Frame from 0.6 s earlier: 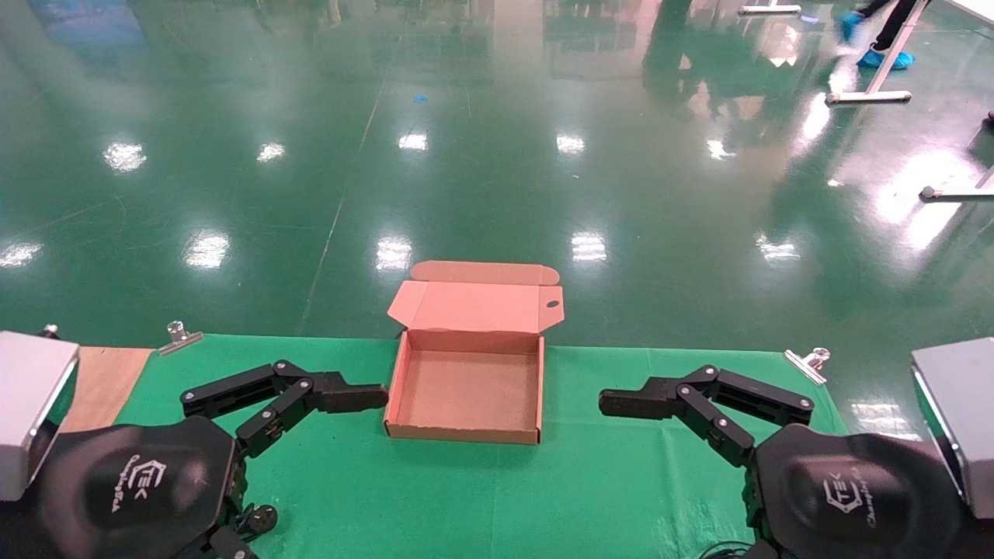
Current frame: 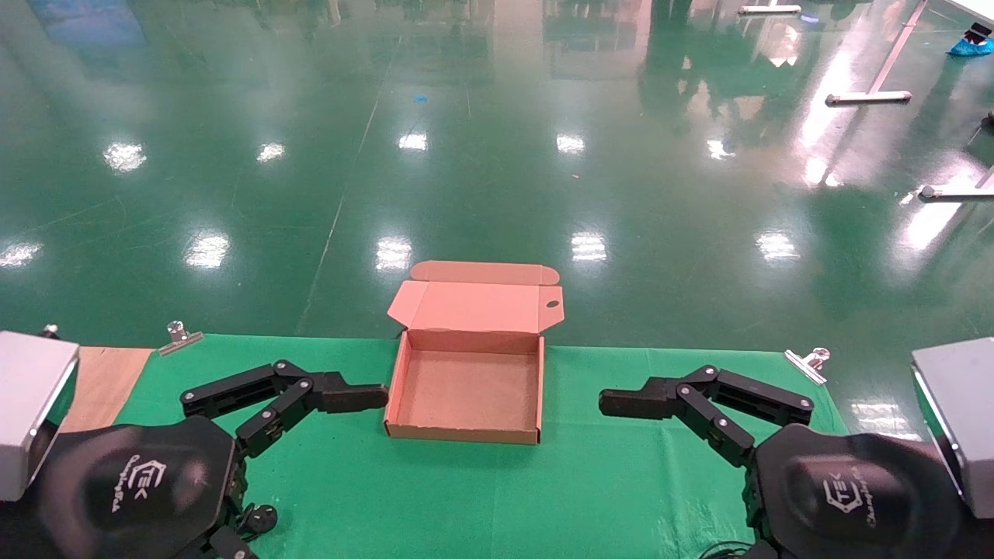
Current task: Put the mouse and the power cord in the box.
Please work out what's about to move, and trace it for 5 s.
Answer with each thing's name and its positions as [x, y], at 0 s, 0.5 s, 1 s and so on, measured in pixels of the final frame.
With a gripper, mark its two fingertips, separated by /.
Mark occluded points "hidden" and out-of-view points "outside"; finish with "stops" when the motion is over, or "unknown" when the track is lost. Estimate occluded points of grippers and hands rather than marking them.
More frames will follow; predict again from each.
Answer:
black power cord: [221, 534] hidden hidden [221, 534] [221, 534] [221, 534] [221, 533] [223, 529] [240, 484] [314, 395] [424, 307]
black wired mouse: hidden hidden hidden hidden hidden hidden hidden hidden hidden [661, 443] [590, 343]
robot's left gripper: [368, 556]/[371, 414] outside/[400, 463] outside/[354, 527] outside/[257, 500] outside/[207, 509] outside/[203, 507] outside/[196, 520] outside/[198, 533] [215, 500]/[221, 482] [306, 394]/[312, 377] [393, 314]/[398, 299]
robot's right gripper: outside/[610, 444] outside/[605, 490] outside outside outside/[684, 539] outside/[676, 539] outside/[677, 557] outside [685, 551]/[682, 543] [646, 416]/[644, 410] [563, 307]/[561, 302]

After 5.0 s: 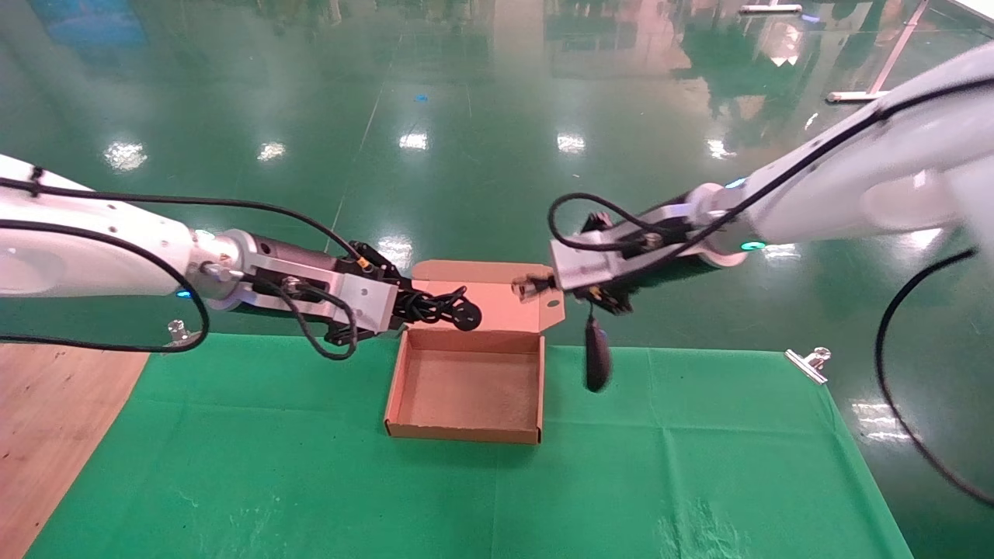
black power cord: [424, 307] [443, 312] [463, 317] [478, 356] [475, 384] [475, 392] stops
black wired mouse: [590, 343] [594, 329] [598, 315] [638, 366] [562, 363] [529, 339] [512, 343] [507, 365] [506, 376] stops
robot's left gripper: [393, 314]/[398, 299] [420, 290]/[423, 276] [458, 327]/[460, 314] [470, 358]/[472, 344] [471, 355]/[473, 333] [427, 334]/[415, 292] [351, 340]/[329, 290] [317, 348]/[293, 297] [317, 348]/[293, 296] [319, 348]/[294, 296] [339, 331]/[308, 278]
robot's right gripper: [563, 307]/[561, 302] [553, 278]/[552, 274] [584, 298]/[583, 293] [595, 320]/[595, 315] [576, 346]/[575, 341] [537, 332]/[536, 327] [485, 346]/[484, 341] [478, 413]/[478, 409] [480, 417]/[479, 409] [483, 425]/[479, 399] [472, 457]/[474, 402]

